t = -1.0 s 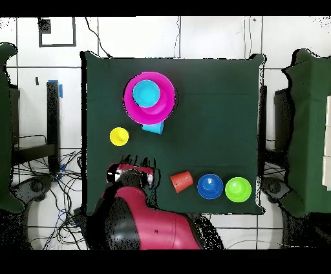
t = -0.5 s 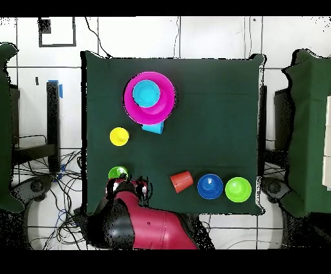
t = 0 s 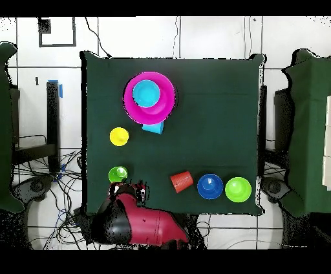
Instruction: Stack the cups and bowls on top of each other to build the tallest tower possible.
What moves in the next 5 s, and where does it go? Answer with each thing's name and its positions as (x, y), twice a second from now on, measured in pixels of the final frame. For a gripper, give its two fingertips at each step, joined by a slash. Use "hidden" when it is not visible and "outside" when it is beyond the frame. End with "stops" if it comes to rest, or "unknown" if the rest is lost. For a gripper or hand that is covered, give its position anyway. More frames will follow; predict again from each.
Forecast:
robot gripper: (123, 179)/(141, 181) (135, 174)/(152, 175) (137, 180)/(153, 180) (137, 184)/(152, 184) (137, 178)/(152, 180) (121, 176)/(137, 178) (130, 159)/(146, 162) (130, 161)/(145, 166) (129, 162)/(143, 168) (136, 159)/(149, 165) (140, 154)/(154, 161)

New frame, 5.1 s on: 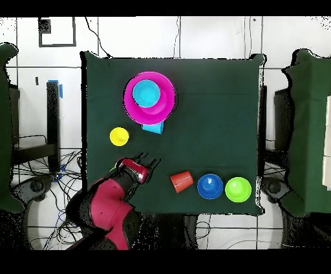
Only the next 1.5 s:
robot gripper: (141, 153)/(155, 160) (125, 146)/(138, 153) (99, 140)/(112, 148) (94, 137)/(107, 146)

